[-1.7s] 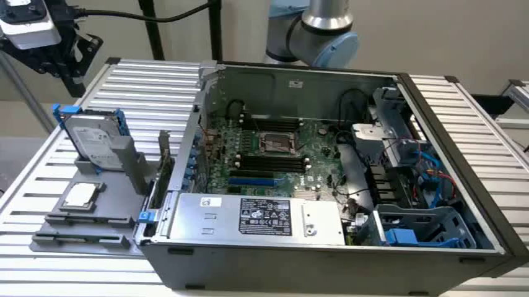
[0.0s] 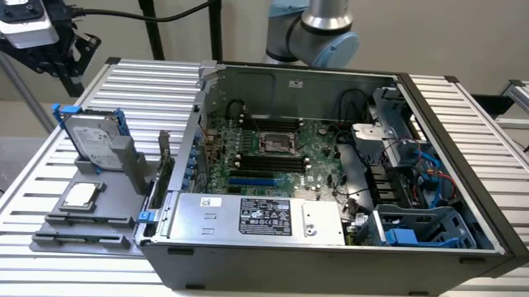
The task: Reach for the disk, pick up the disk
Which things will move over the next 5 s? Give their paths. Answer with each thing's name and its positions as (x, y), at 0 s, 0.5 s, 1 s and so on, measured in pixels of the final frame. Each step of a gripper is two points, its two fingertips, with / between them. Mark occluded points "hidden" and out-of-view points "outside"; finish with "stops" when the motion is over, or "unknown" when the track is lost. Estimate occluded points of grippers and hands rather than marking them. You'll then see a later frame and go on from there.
gripper: (78, 93)/(78, 93) (70, 91)/(69, 91) (62, 90)/(62, 90) stops

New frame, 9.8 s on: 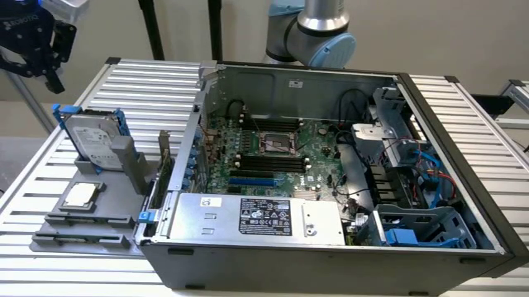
gripper: (58, 90)/(58, 90) (58, 90)/(58, 91) (58, 91)/(58, 91) (58, 91)/(58, 91) (58, 91)/(57, 92) (58, 92)/(57, 92) (58, 93)/(58, 93) (58, 93)/(58, 93) (61, 90)/(57, 96) (64, 87)/(55, 100) (67, 91)/(58, 105)

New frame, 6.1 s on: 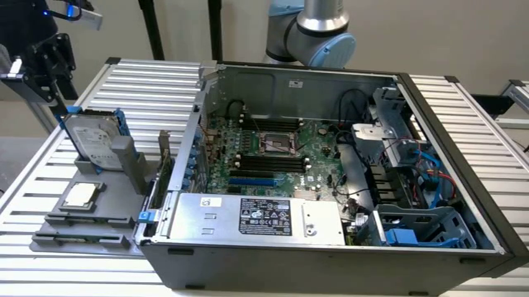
gripper: (72, 99)/(63, 113) (74, 101)/(64, 115) (76, 103)/(66, 117) (78, 107)/(69, 121) (81, 110)/(72, 125) (81, 114)/(73, 128) (82, 115)/(74, 130) (83, 116)/(75, 131) stops

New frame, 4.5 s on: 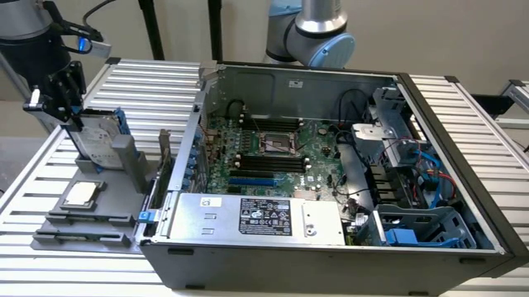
hard drive in blue caddy: (98, 139) (98, 138) (98, 138) (98, 139) (98, 139) (98, 139) (98, 139) (98, 139) (97, 137) (97, 134) (95, 125)
gripper: (83, 119)/(77, 130) (83, 120)/(77, 129) (82, 121)/(77, 130) (82, 122)/(77, 131) (81, 122)/(76, 131) (81, 122)/(76, 131) (81, 122)/(76, 131) (81, 122)/(76, 131) (81, 121)/(76, 130) (80, 117)/(75, 126) (76, 108)/(70, 116)

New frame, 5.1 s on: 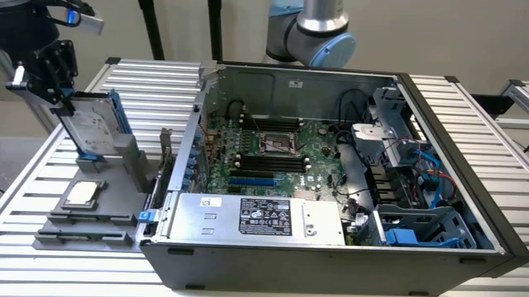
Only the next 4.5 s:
hard drive in blue caddy: (94, 124) (92, 115) (91, 106) (97, 98) (103, 90) (108, 83) (118, 73) (127, 64) (137, 55) (150, 52)
gripper: (75, 106)/(69, 114) (70, 96)/(64, 104) (67, 85)/(61, 94) (72, 77)/(65, 86) (78, 68)/(72, 77) (84, 58)/(78, 67) (90, 46)/(84, 55) (97, 32)/(91, 41) (108, 22)/(103, 31) (125, 23)/(119, 32)

